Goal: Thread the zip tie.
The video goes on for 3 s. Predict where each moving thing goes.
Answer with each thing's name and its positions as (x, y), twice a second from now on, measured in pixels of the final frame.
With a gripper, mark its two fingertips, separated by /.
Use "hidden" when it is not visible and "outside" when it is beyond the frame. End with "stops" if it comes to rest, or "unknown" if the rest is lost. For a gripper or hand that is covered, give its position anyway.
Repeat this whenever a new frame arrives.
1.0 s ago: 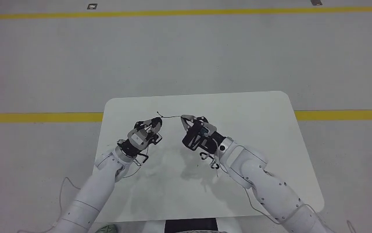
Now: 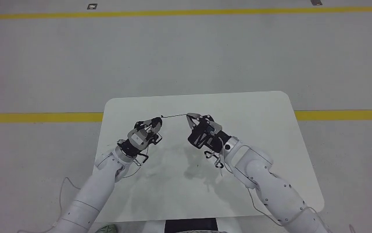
black zip tie: (171, 116) (171, 121) (171, 124) stops
robot's right gripper: (186, 115)/(187, 115) (190, 113)/(190, 113) (193, 126)/(221, 99) (196, 124)/(228, 96) (214, 121)/(246, 99) stops

